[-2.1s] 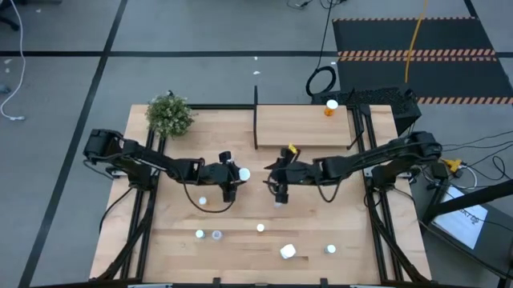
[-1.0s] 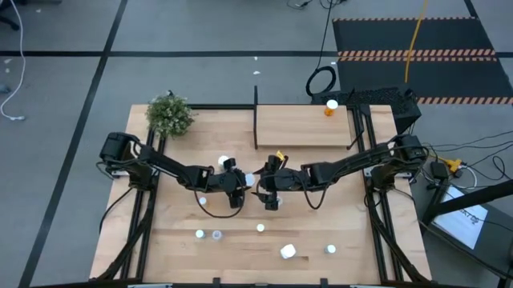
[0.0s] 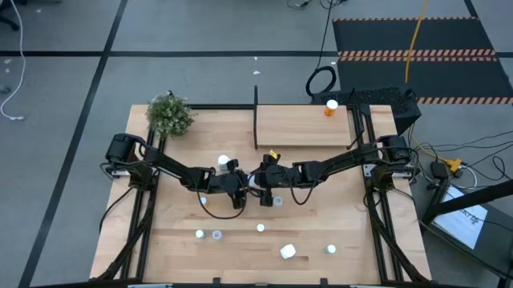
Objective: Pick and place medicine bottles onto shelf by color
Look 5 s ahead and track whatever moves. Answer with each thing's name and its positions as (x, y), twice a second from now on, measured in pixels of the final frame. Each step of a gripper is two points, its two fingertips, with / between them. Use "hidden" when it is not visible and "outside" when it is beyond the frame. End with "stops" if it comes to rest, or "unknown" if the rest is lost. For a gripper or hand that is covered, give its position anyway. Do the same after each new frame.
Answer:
orange bottle with white cap: (252, 183) (253, 184) (257, 185) (269, 179) (294, 159) (315, 132) (322, 124) stops
robot's right gripper: (249, 188)/(250, 174) (249, 188)/(250, 176) (254, 189)/(254, 178) (268, 190)/(268, 178) (292, 162)/(295, 151) (316, 131)/(322, 122) (319, 125)/(327, 117) (321, 126)/(329, 120) (323, 124)/(331, 118) (325, 122)/(333, 116) (322, 125)/(330, 118)

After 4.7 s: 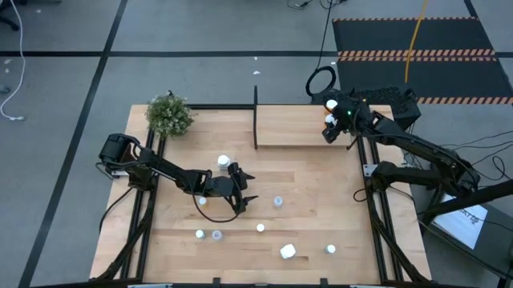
robot's right gripper: (325, 123)/(332, 116) (322, 126)/(329, 119) (322, 127)/(330, 120) (321, 126)/(329, 118) (318, 118)/(329, 109) (311, 131)/(317, 125) (315, 132)/(317, 131) (323, 128)/(323, 128) (326, 127)/(326, 127) stops

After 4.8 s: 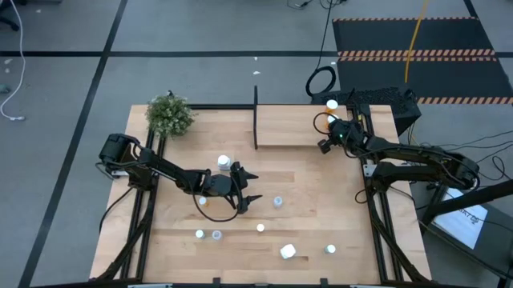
robot's left gripper: (258, 178)/(262, 196) (258, 178)/(262, 196) (258, 179)/(262, 197) (260, 195)/(262, 215) (252, 212)/(251, 234) (248, 219)/(246, 241) (258, 206)/(256, 227) (259, 197)/(259, 218) (256, 196)/(256, 217) (267, 198)/(267, 219) (275, 194)/(276, 214)
robot's right gripper: (328, 129)/(329, 129) (329, 129)/(329, 129) (321, 132)/(321, 132) (314, 147)/(314, 147) (308, 162)/(308, 161) stops

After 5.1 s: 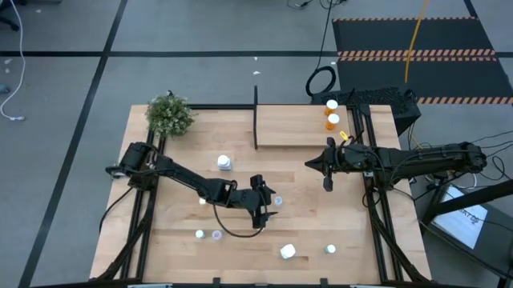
translucent pale blue bottle: (278, 202) (278, 202) (277, 201) (276, 197) (276, 188) (274, 190) (273, 194) (274, 197) (275, 193) (282, 182) (282, 168)
robot's left gripper: (275, 192)/(277, 211) (278, 195)/(279, 214) (279, 196)/(280, 205) (281, 197)/(280, 205) (279, 184)/(276, 192) (275, 186)/(271, 195) (276, 188)/(271, 196) (275, 192)/(270, 201) (278, 184)/(273, 196) (274, 170)/(272, 191) (273, 159)/(274, 178)
robot's right gripper: (305, 164)/(305, 164) (305, 164)/(305, 163) (305, 163)/(305, 163) (305, 163)/(305, 163) (298, 177)/(298, 174) (286, 195)/(281, 181) (278, 199)/(272, 185) (275, 202)/(269, 193) (275, 200)/(270, 191) (276, 188)/(273, 179) (275, 165)/(277, 156)

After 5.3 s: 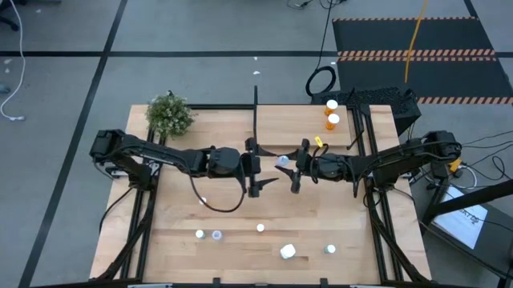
translucent pale blue bottle: (282, 161) (282, 165) (282, 170) (282, 170) (282, 170) (283, 170) (284, 169) (287, 166) (290, 155) (297, 121) (305, 101)
robot's left gripper: (276, 155)/(278, 177) (282, 156)/(283, 173) (286, 161)/(286, 176) (286, 164)/(286, 173) (285, 163)/(285, 175) (285, 165)/(285, 174) (286, 164)/(286, 173) (290, 162)/(290, 170) (293, 152)/(293, 161) (296, 116)/(297, 125) (317, 96)/(318, 104)
robot's right gripper: (275, 165)/(278, 156) (276, 171)/(277, 162) (276, 175)/(277, 166) (276, 175)/(277, 166) (276, 175)/(277, 165) (276, 175)/(277, 165) (280, 174)/(282, 163) (295, 177)/(296, 166) (313, 173)/(313, 162) (316, 167)/(317, 155) (319, 165)/(320, 154)

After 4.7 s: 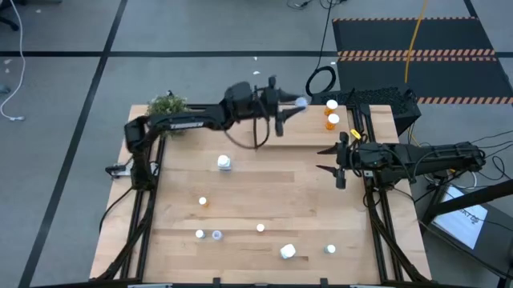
translucent pale blue bottle: (301, 102) (308, 101) (315, 99) (318, 104) (321, 111) (323, 117) (323, 120) (322, 120) (321, 123) (319, 126) (314, 130)
robot's left gripper: (303, 100)/(304, 108) (321, 94)/(323, 102) (316, 90)/(318, 98) (323, 102)/(324, 110) (327, 109)/(328, 117) (322, 112)/(324, 120) (324, 117)/(326, 125) (320, 117)/(322, 129) (306, 118)/(308, 132) (292, 123)/(293, 134) (298, 140)/(302, 151)
robot's right gripper: (317, 165)/(318, 154) (322, 165)/(323, 154) (329, 155)/(332, 143) (325, 135)/(332, 125) (320, 126)/(330, 117) (318, 127)/(327, 119) (317, 126)/(325, 118) (317, 126)/(323, 120) (314, 131)/(319, 124) (314, 131)/(319, 124) (309, 135)/(314, 128)

